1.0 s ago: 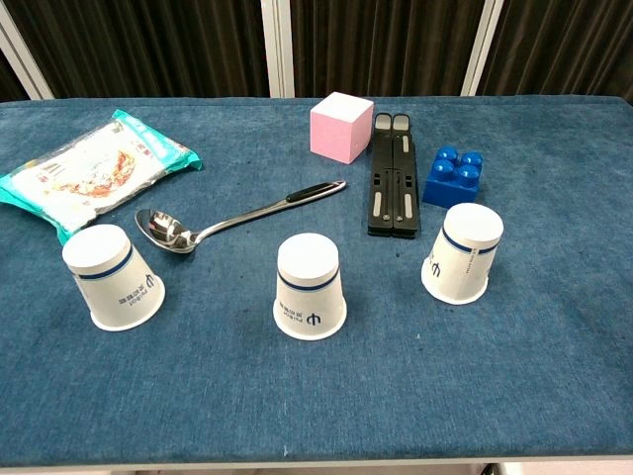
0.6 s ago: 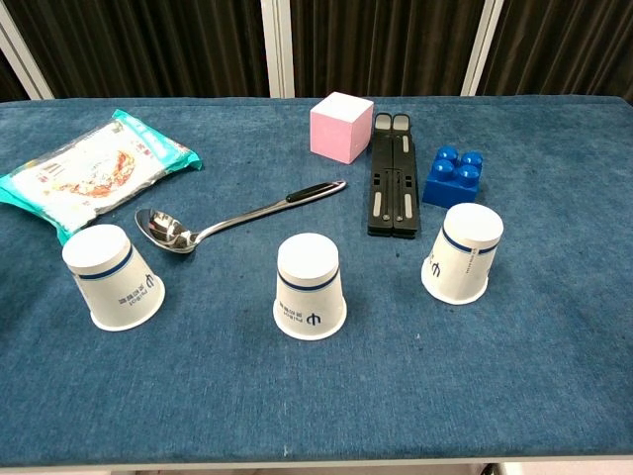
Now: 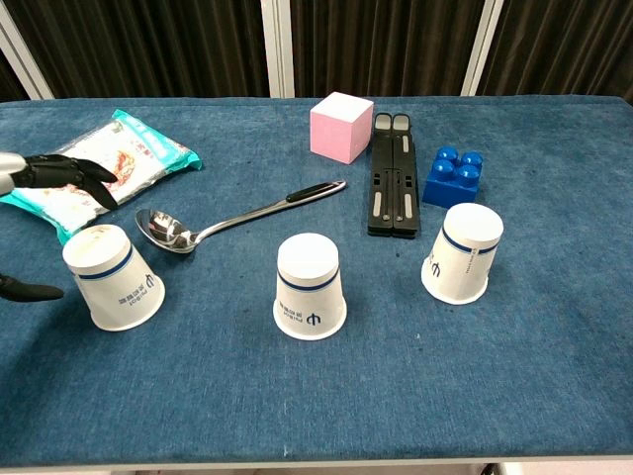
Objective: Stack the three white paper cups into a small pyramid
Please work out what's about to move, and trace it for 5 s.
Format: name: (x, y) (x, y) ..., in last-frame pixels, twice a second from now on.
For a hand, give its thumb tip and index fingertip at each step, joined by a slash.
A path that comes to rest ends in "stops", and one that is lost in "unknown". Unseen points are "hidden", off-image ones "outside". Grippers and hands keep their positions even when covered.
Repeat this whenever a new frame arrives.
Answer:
white paper cup: (114, 278) (114, 278) (144, 270) (199, 282) (234, 283) (245, 284) stops
white paper cup: (310, 287) (310, 287) (310, 287) (310, 287) (313, 287) (319, 290) stops
white paper cup: (462, 254) (462, 254) (462, 254) (462, 254) (462, 254) (462, 254) (462, 254) (462, 254) (461, 253) (431, 180) (312, 181)
left robot hand: (61, 293)/(115, 207) (82, 288)/(110, 225) (116, 278)/(131, 216) (174, 292)/(191, 227) (213, 293)/(229, 228) (210, 295)/(245, 221) (145, 268)/(187, 181) (58, 237)/(95, 143) (31, 237)/(64, 141) outside outside
right robot hand: outside outside outside outside outside outside outside (556, 255)/(486, 176) (494, 260)/(446, 217) (457, 190)/(407, 145) (336, 188)/(276, 146)

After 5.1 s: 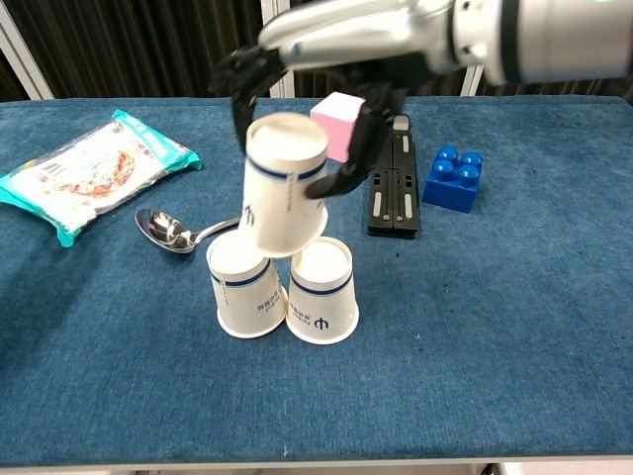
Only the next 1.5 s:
white paper cup: (284, 186) (264, 221) stops
right robot hand: (307, 192)/(245, 151) (282, 229)/(224, 188) (291, 219)/(196, 141) (564, 95)/(554, 30)

